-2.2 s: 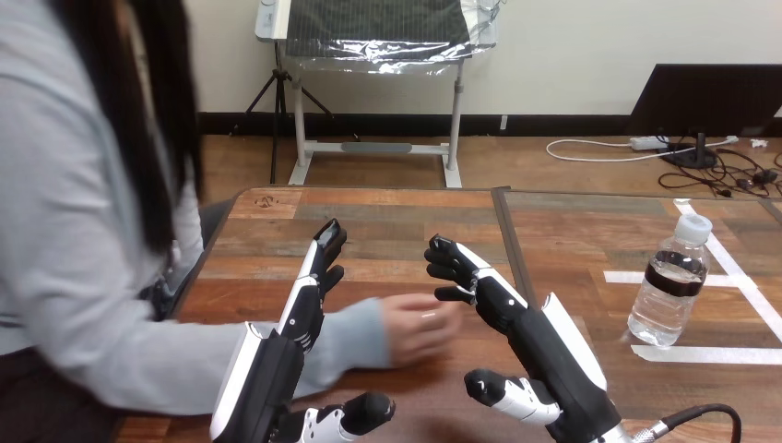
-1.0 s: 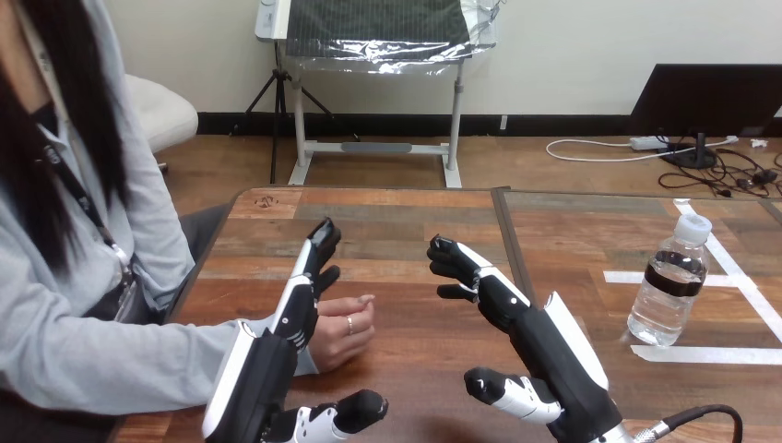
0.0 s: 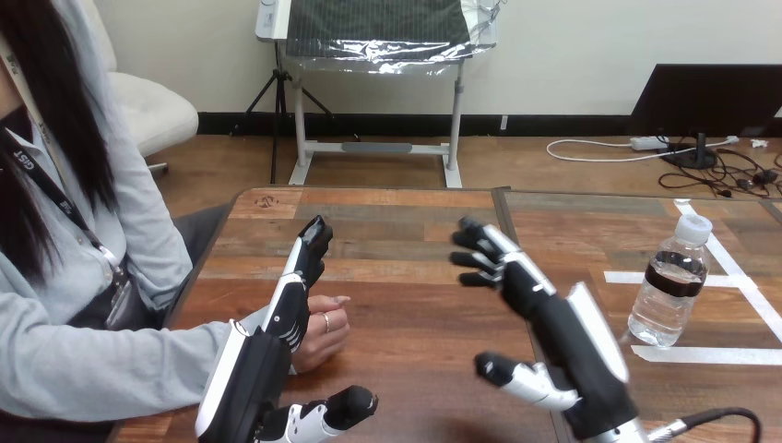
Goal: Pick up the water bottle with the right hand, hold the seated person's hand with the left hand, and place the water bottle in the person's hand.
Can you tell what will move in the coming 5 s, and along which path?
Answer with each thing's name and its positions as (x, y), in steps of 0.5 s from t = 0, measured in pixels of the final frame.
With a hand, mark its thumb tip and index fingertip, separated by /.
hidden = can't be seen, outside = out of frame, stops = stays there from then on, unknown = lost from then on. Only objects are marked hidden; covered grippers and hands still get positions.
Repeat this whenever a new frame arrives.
left robot hand: (374, 399)/(320, 217) (370, 397)/(316, 215) (364, 395)/(309, 213) (362, 394)/(307, 213) (361, 395)/(307, 214) (358, 395)/(305, 213) (357, 396)/(305, 214) (359, 398)/(308, 215) (356, 399)/(306, 215) (353, 400)/(302, 214) (349, 403)/(299, 213)
right robot hand: (478, 362)/(462, 223) (511, 332)/(521, 189) (547, 297)/(592, 151) (590, 275)/(670, 142) (628, 267)/(727, 160) (640, 274)/(759, 181) (647, 281)/(774, 200) (654, 290)/(780, 223) (656, 307)/(772, 252) (660, 308)/(759, 270) (663, 297)/(747, 278)

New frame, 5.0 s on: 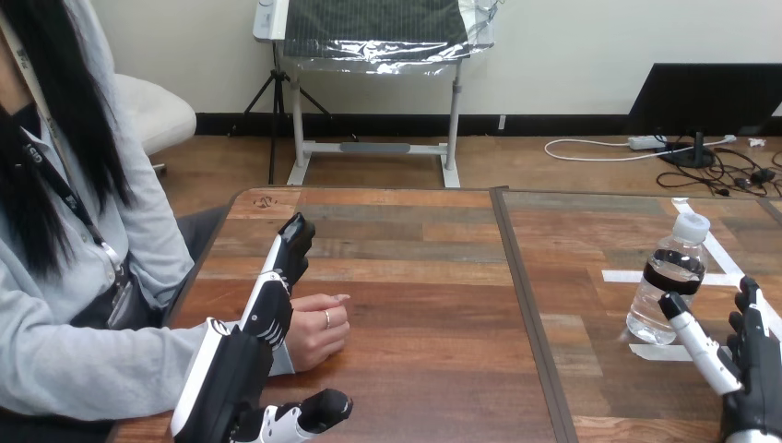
left robot hand: (349, 403)/(299, 213) (348, 403)/(298, 213) (343, 403)/(296, 213) (343, 405)/(295, 216) (343, 407)/(294, 219) (343, 408)/(293, 220) (343, 409)/(294, 217) (344, 411)/(293, 216) (341, 414)/(289, 218) (336, 420)/(282, 221) (330, 427)/(274, 221)
right robot hand: (663, 297)/(747, 278) (665, 283)/(743, 275) (662, 269)/(738, 261) (659, 256)/(740, 248) (655, 243)/(734, 234) (653, 229)/(730, 220) (652, 218)/(725, 210) (643, 209)/(713, 203) (632, 206)/(704, 199) (624, 208)/(696, 199) (617, 218)/(681, 207)

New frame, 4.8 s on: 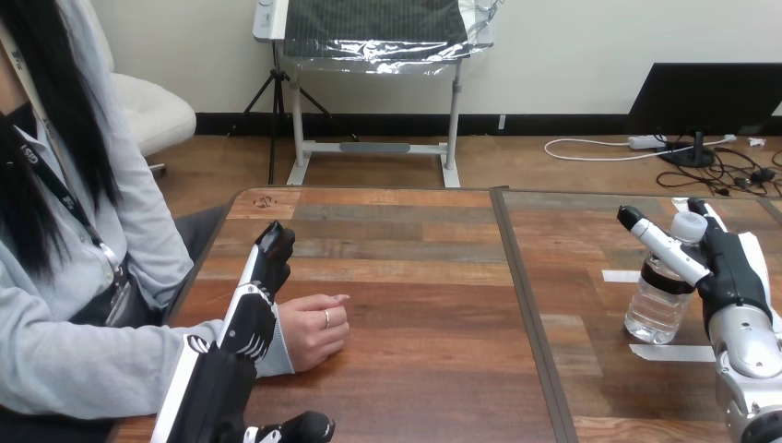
clear water bottle with black label: (665, 281) (665, 281) (661, 290) (655, 294) (649, 295) (648, 288) (641, 267) (630, 227) (617, 213) (604, 199) (590, 202)
left robot hand: (331, 425)/(276, 221) (329, 431)/(271, 221) (323, 437)/(268, 224) (324, 438)/(263, 223) (325, 438)/(263, 224) (329, 438)/(266, 224) (338, 436)/(273, 224) (353, 424)/(284, 231) (344, 411)/(268, 228) (336, 398)/(252, 226) (310, 390)/(228, 224)
right robot hand: (621, 210)/(690, 201) (611, 230)/(666, 217) (604, 257)/(645, 237) (595, 256)/(635, 249) (593, 252)/(632, 250) (596, 241)/(634, 243) (590, 218)/(628, 219) (580, 177)/(621, 172) (565, 165)/(603, 157) (550, 152)/(586, 143) (535, 154)/(570, 146)

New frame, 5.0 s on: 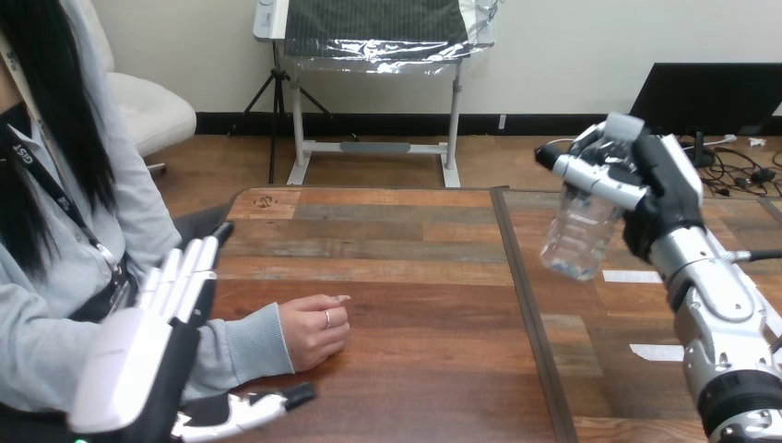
clear water bottle with black label: (591, 201) (571, 218) (559, 222) (547, 222) (544, 217) (546, 208) (549, 198) (553, 194) (558, 207) stops
left robot hand: (314, 390)/(231, 224) (260, 385)/(192, 224) (240, 373)/(196, 211) (230, 358)/(217, 215) (235, 371)/(230, 246) (237, 380)/(234, 262) (238, 389)/(238, 276) (239, 395)/(241, 285) (240, 395)/(238, 293) (238, 395)/(228, 311) (240, 395)/(233, 312)
right robot hand: (536, 153)/(572, 144) (516, 174)/(549, 165) (501, 181)/(536, 169) (488, 182)/(521, 170) (485, 177)/(517, 164) (486, 168)/(518, 154) (487, 160)/(520, 143) (492, 156)/(524, 138) (498, 167)/(531, 150) (502, 168)/(535, 149) (502, 164)/(535, 145)
person's hand: (349, 297)/(347, 310) (351, 297)/(348, 310) (353, 296)/(351, 310) (354, 301)/(351, 314) (355, 311)/(345, 317) (357, 316)/(346, 320) (359, 320)/(348, 323) (360, 324)/(349, 326) (360, 328)/(348, 329) stops

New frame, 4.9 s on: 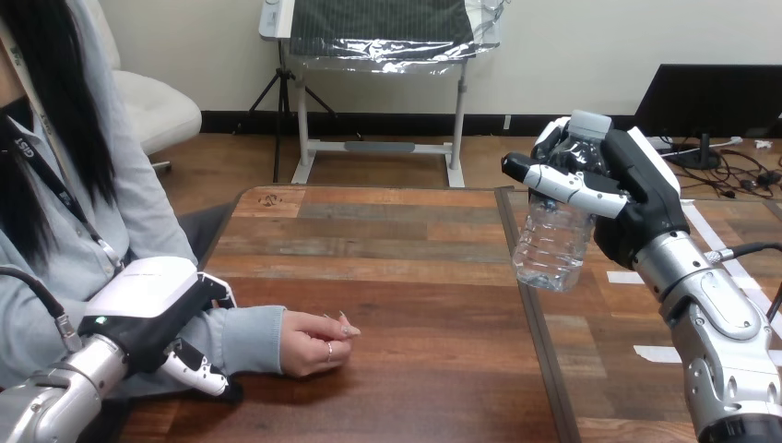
clear water bottle with black label: (562, 204) (561, 207) (556, 213) (540, 223) (518, 235) (503, 250) (484, 260) (465, 271) (446, 281) (426, 278) (406, 266)
left robot hand: (240, 395)/(232, 312) (240, 395)/(238, 313) (241, 394)/(237, 314) (241, 393)/(243, 317) (242, 393)/(241, 317) (241, 393)/(242, 314) (248, 385)/(251, 305) (256, 377)/(261, 295) (264, 370)/(270, 285) (280, 351)/(286, 267) (294, 338)/(300, 255)
right robot hand: (502, 164)/(535, 144) (501, 166)/(534, 147) (496, 174)/(527, 159) (483, 182)/(513, 168) (458, 197)/(487, 187) (442, 213)/(474, 203) (422, 226)/(454, 215) (402, 238)/(434, 226) (382, 251)/(414, 237) (361, 250)/(393, 234) (338, 241)/(370, 222)
person's hand: (359, 332)/(347, 333) (363, 334)/(354, 335) (359, 327)/(351, 330) (356, 322)/(349, 327) (354, 322)/(356, 329) (354, 305)/(391, 359) (360, 304)/(402, 359) (367, 304)/(413, 359) (373, 303)/(424, 359) (380, 294)/(437, 334) (382, 278)/(447, 314)

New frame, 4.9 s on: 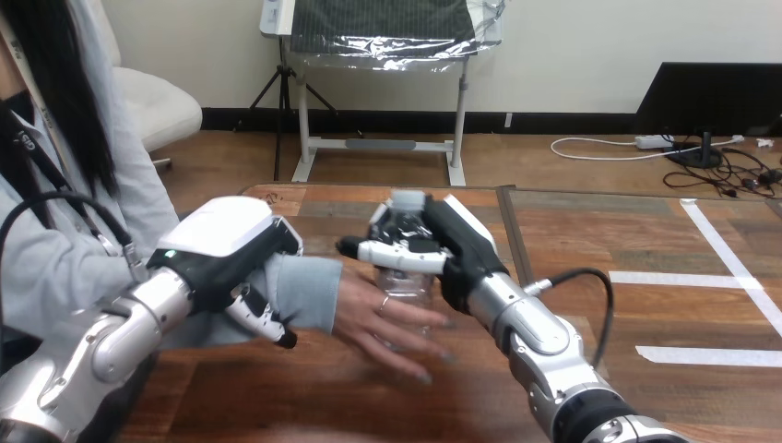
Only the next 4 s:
clear water bottle with black label: (406, 270) (406, 246) (408, 214) (409, 190) (410, 191) (405, 190) (401, 189) (400, 193) (401, 198)
left robot hand: (293, 341)/(299, 258) (296, 327)/(302, 242) (302, 306)/(309, 216) (306, 293)/(314, 198) (307, 293)/(318, 198) (313, 291)/(324, 198) (326, 292)/(340, 199) (331, 309)/(343, 194) (329, 329)/(336, 186)
right robot hand: (338, 246)/(370, 228) (337, 221)/(369, 198) (336, 189)/(369, 162) (335, 167)/(370, 137) (336, 170)/(369, 138) (335, 171)/(353, 135) (339, 162)/(334, 117) (352, 156)/(338, 94) (364, 155)/(352, 76)
person's hand: (381, 284)/(448, 322) (385, 253)/(442, 285) (381, 223)/(442, 253) (379, 202)/(442, 230) (380, 203)/(442, 231) (379, 204)/(442, 231) (378, 208)/(442, 232) (379, 214)/(442, 238) (379, 218)/(442, 245)

